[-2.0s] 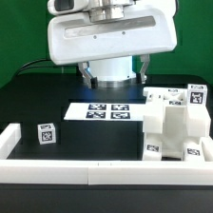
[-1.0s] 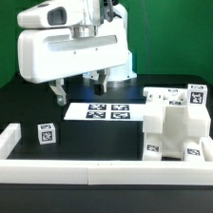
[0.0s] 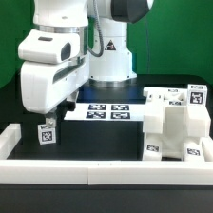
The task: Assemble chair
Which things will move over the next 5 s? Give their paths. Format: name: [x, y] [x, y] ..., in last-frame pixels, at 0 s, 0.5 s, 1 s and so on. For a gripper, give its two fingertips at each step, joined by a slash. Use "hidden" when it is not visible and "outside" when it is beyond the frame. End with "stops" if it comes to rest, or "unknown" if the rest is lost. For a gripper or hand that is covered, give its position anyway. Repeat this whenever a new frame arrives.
white cube nut with markers: [47, 134] [47, 133] [49, 132] [53, 130] [52, 127] [54, 125] [56, 124] [60, 123] stops
gripper: [53, 124]/[67, 111] [40, 136]/[54, 120] [40, 136]/[52, 123] [41, 132]/[48, 126] [43, 128]/[51, 122] [43, 125]/[51, 119] [46, 123]/[58, 120] [54, 120]/[67, 120] [55, 120]/[71, 121] [42, 121]/[71, 121] [46, 120]/[75, 119]

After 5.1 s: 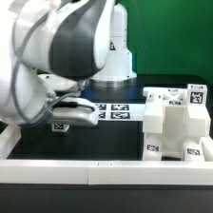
white cube nut with markers: [61, 122] [61, 122] [62, 122] [67, 103] [78, 87] [101, 74] [131, 62] [153, 74] [158, 81] [160, 81] [161, 82]
gripper: [45, 119]/[74, 120] [44, 121]/[73, 123] [55, 121]/[70, 122] [62, 100]/[75, 101] [64, 93]/[77, 93] [114, 58]/[130, 57] [119, 60]/[137, 59] [144, 74]/[161, 73] [150, 82]/[166, 81] [147, 86]/[164, 86] [150, 87]/[166, 86]

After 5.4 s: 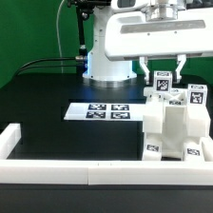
white cube nut with markers: [163, 82] [159, 85] [156, 88] [153, 90] [153, 90] [153, 90] [153, 90] [154, 90] [156, 91] [157, 91] [158, 92]
gripper: [154, 82]/[171, 82] [148, 88]/[164, 88] [148, 89]/[164, 89] [138, 89]/[173, 89] [137, 83]/[175, 81] [139, 89]/[170, 88] [146, 90]/[162, 89] [148, 89]/[160, 91] [150, 90]/[159, 92] [142, 89]/[177, 91] [135, 91]/[173, 89]

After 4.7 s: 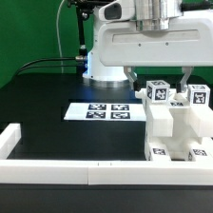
gripper: [140, 90]/[177, 91] [136, 91]/[173, 89] [148, 90]/[163, 91] [157, 88]/[163, 92] [154, 87]/[170, 95] [146, 87]/[179, 93] [143, 93]/[181, 94] [152, 92]/[167, 94] [152, 93]/[162, 97] [150, 92]/[165, 99] [142, 92]/[180, 96]

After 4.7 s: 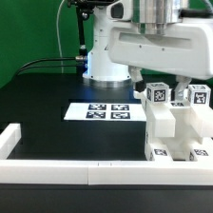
gripper: [145, 91]/[170, 99] [141, 93]/[180, 95] [146, 93]/[175, 93] [153, 92]/[167, 95] [154, 92]/[160, 96] [150, 93]/[181, 97] [136, 95]/[174, 93] [145, 96]/[166, 96] [153, 95]/[165, 97] [157, 94]/[160, 98] [147, 93]/[173, 99]

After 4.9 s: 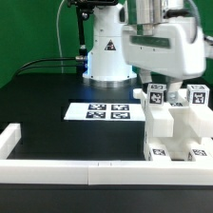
gripper: [150, 93]/[168, 100] [141, 94]/[176, 97] [136, 96]/[175, 97] [150, 94]/[161, 98] [153, 94]/[154, 98] [153, 93]/[156, 101] [149, 94]/[178, 101] [141, 95]/[178, 98] [148, 96]/[170, 98] [155, 95]/[163, 99] [158, 95]/[159, 100]

